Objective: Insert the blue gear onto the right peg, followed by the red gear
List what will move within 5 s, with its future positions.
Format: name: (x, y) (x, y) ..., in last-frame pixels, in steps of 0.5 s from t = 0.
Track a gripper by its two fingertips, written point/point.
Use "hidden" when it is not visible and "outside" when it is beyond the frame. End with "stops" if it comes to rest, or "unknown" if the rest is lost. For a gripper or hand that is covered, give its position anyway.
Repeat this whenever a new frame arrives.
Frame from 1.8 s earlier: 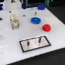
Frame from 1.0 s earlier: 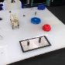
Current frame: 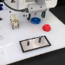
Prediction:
blue gear: (36, 21) (36, 21) (36, 21) (37, 20) (38, 18) (40, 18) (42, 22) (43, 30) (42, 34) (41, 37) (41, 35)
gripper: (25, 21)/(40, 19) (25, 24)/(40, 23) (27, 24)/(38, 23) (28, 23)/(38, 22) (29, 20)/(40, 19) (30, 19)/(43, 18) (31, 22)/(45, 21) (31, 32)/(46, 30) (30, 40)/(46, 38) (29, 41)/(44, 40) (29, 40)/(44, 39)

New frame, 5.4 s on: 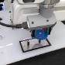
blue gear: (41, 34) (40, 35) (40, 35) (39, 36) (40, 36) (40, 36) (40, 37) (41, 37) (41, 37) (41, 36) (40, 40)
gripper: (28, 38)/(44, 36) (28, 40)/(43, 38) (27, 37)/(43, 36) (27, 39)/(42, 38) (27, 38)/(43, 37) (27, 41)/(43, 40) (28, 39)/(44, 37) (27, 40)/(43, 39) (28, 41)/(43, 40) (28, 40)/(44, 39) (28, 44)/(43, 42)

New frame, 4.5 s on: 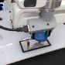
blue gear: (41, 36) (40, 40) (40, 41) stops
gripper: (28, 40)/(44, 39) (28, 44)/(43, 42) (28, 48)/(42, 46) (26, 43)/(46, 41) (25, 32)/(46, 30) (32, 25)/(50, 23) (38, 23)/(54, 21) (36, 24)/(51, 23) (33, 25)/(50, 24) (33, 26)/(49, 25) (34, 28)/(51, 27)

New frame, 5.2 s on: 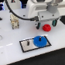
red gear: (47, 28) (47, 28) (46, 28) (47, 28) (49, 25) (50, 25) (48, 27) (46, 32) (44, 36) (43, 36) (43, 34)
gripper: (35, 30)/(52, 29) (35, 33)/(51, 32) (35, 33)/(51, 32) (39, 33)/(47, 32) (42, 29)/(50, 28) (43, 28)/(52, 27) (40, 29)/(50, 28) (36, 35)/(47, 34) (33, 40)/(44, 39) (33, 39)/(44, 38) (32, 38)/(43, 37)

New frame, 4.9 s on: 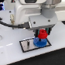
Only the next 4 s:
red gear: (43, 34) (43, 34) (43, 34) (42, 35) (42, 36) (42, 36) (42, 35) (41, 37) (40, 40)
gripper: (33, 38)/(43, 37) (31, 39)/(42, 38) (32, 38)/(43, 37) (31, 39)/(42, 38) (31, 40)/(43, 39) (31, 41)/(42, 40) (31, 38)/(42, 37) (30, 41)/(41, 40) (30, 45)/(40, 43)

